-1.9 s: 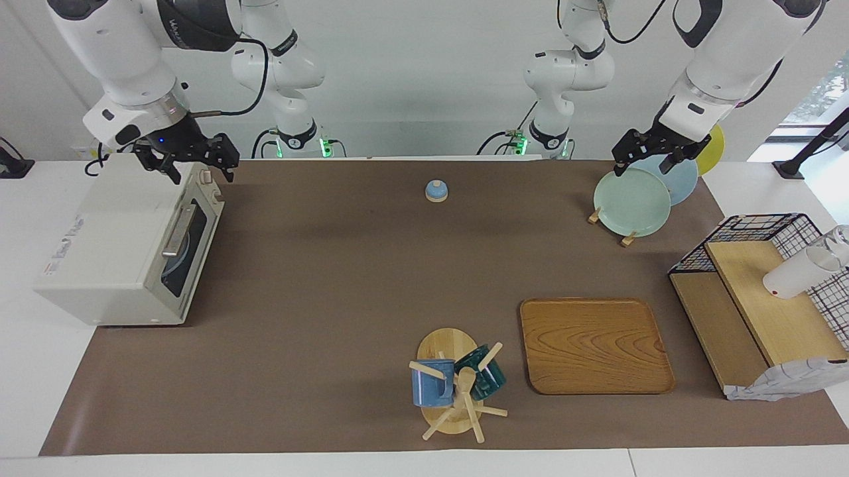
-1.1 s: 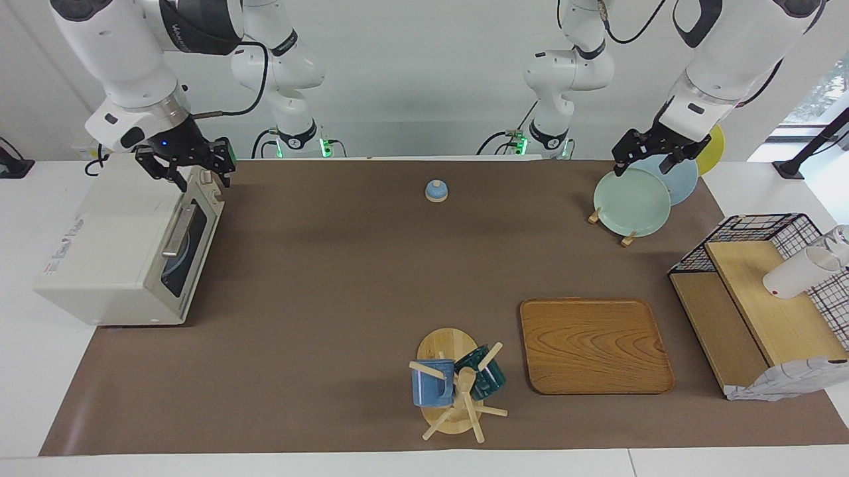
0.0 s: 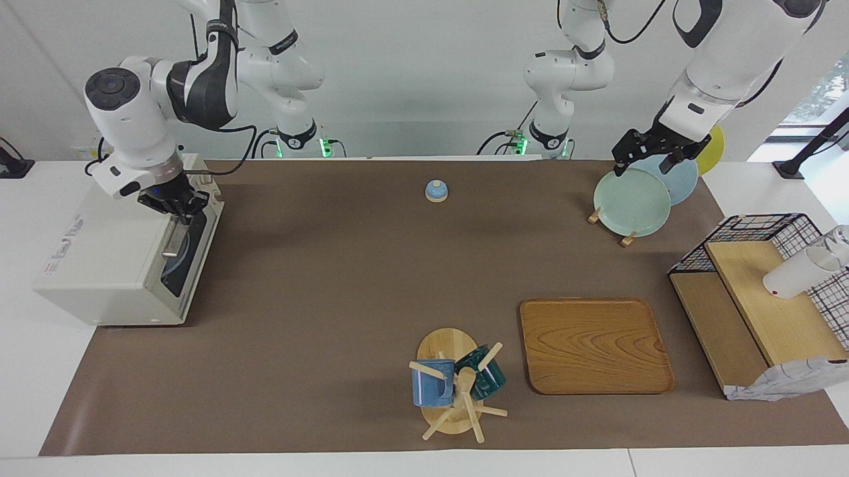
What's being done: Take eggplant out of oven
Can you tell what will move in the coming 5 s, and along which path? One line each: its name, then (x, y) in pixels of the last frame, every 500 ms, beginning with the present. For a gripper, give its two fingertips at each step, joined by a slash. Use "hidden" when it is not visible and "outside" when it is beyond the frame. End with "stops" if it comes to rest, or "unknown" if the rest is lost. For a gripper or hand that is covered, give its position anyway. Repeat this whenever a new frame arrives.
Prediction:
oven door: (188, 250) (193, 252) (219, 260) (231, 267) stops
light blue plate: (184, 253) (184, 253) (184, 253) (184, 253) (184, 253) (184, 253) (188, 254) (219, 260) (340, 245) (418, 246) (437, 259)
dark purple eggplant: hidden hidden (182, 252) (184, 253) (184, 253) (184, 253) (187, 254) (213, 259) (335, 247) (412, 250) (432, 260)
robot's right gripper: (186, 221)/(186, 221) (203, 225)/(203, 225) (256, 258)/(256, 258) (269, 275)/(269, 275) (274, 262)/(279, 262) (219, 242)/(237, 242) (223, 253)/(238, 252) (259, 243)/(260, 242) (378, 223)/(379, 223) (466, 244)/(466, 244) (470, 249)/(479, 247)

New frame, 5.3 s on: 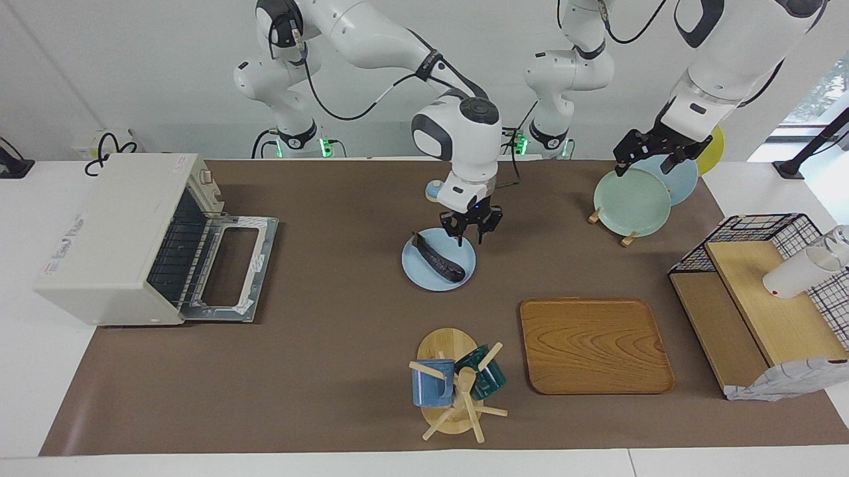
oven door: (232, 268) (232, 268) (232, 268) (231, 268) (226, 264) (206, 256) (188, 251) stops
dark purple eggplant: (438, 260) (437, 261) (436, 262) (436, 263) (436, 264) (450, 267) (494, 284) (557, 319) (592, 344) stops
robot's left gripper: (621, 172)/(664, 170) (589, 182)/(628, 173) (489, 227)/(523, 214) (422, 247)/(453, 237) (410, 255)/(440, 246) (424, 256)/(432, 254) (485, 265)/(495, 263) (563, 294)/(573, 294) (576, 326)/(586, 327) (566, 324)/(595, 326) (599, 288)/(639, 289)
robot's right gripper: (460, 246)/(478, 244) (347, 237)/(347, 237) (281, 263)/(281, 263) (272, 263)/(273, 263) (268, 260)/(268, 260) (232, 238)/(232, 237) (185, 218)/(186, 218) (189, 197)/(222, 191) (179, 200)/(228, 192) (177, 196)/(226, 188) (172, 190)/(221, 183)

